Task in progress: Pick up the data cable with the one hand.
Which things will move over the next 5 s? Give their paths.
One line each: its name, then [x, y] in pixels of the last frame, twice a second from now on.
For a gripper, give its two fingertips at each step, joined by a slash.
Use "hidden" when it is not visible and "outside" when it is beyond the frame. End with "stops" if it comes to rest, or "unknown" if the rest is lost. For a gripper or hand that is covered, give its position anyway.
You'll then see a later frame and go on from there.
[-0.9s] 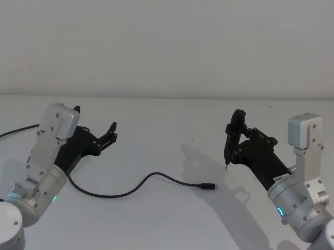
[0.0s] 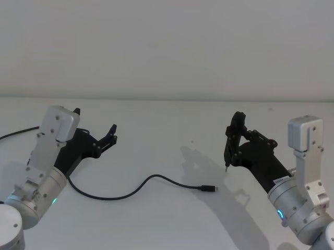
left gripper: [78, 109]/[115, 125] [78, 109]/[115, 125] [78, 109]/[115, 125] [85, 111]/[121, 128] [103, 121]/[134, 142] [121, 137]/[144, 160] [139, 153]/[155, 179] [147, 158]/[161, 184] [154, 162]/[165, 188] [155, 165]/[164, 187] [156, 168]/[163, 185]

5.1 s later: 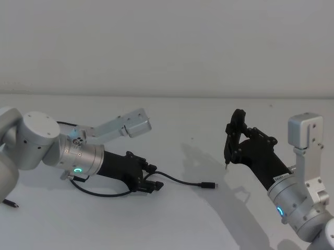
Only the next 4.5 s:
black data cable: [97, 167] [97, 166] [97, 164] [97, 159] [96, 153] [96, 151] stops
black screwdriver: [233, 137] [233, 137] [234, 135] [235, 126] [235, 120] [237, 116] [239, 113] [238, 112] [235, 112] [233, 111]
left gripper: [156, 168]/[163, 185] [156, 173]/[159, 180] [156, 172]/[158, 176] [157, 161]/[158, 165] [156, 148]/[157, 152] [156, 142]/[156, 146] stops
right gripper: [230, 126]/[241, 122] [230, 127]/[241, 123] [230, 125]/[242, 121] [232, 116]/[243, 112] [232, 109]/[244, 105] [234, 105]/[246, 101] [236, 102]/[249, 98] [234, 101]/[247, 98] [232, 101]/[245, 97] [230, 100]/[243, 97]

